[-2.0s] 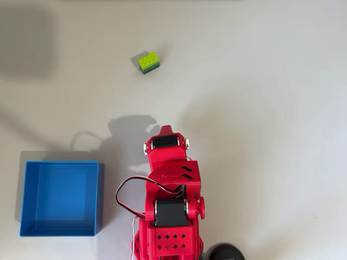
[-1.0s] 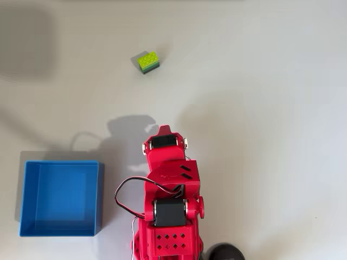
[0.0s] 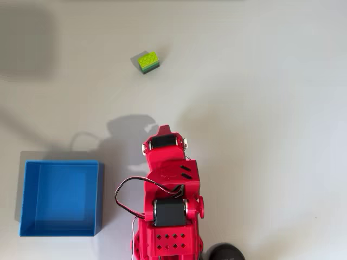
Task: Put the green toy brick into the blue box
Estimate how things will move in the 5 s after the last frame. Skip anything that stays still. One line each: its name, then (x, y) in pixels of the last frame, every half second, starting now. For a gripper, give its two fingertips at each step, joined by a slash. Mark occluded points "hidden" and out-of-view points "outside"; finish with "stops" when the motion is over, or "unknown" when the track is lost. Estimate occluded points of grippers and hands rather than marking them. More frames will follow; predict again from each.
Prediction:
red gripper: (165, 126)/(165, 129) (156, 112)/(157, 116) (145, 74)/(147, 82) (146, 51)/(150, 70) (148, 51)/(153, 73) (147, 54)/(152, 71) (146, 56)/(151, 69) (145, 57)/(149, 69) (130, 56)/(135, 68) (94, 95)/(101, 105) (60, 151)/(69, 160)

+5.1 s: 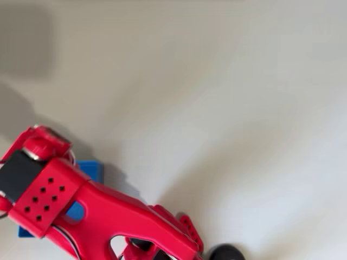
red gripper: (54, 163)/(63, 171) (56, 173)/(66, 179) (57, 183)/(68, 187) (48, 185)/(62, 189) (33, 183)/(49, 188) (18, 181)/(36, 187) (68, 131)/(78, 137) (135, 99)/(137, 104) (156, 106)/(157, 111) (157, 117)/(158, 121) (157, 128)/(158, 132)

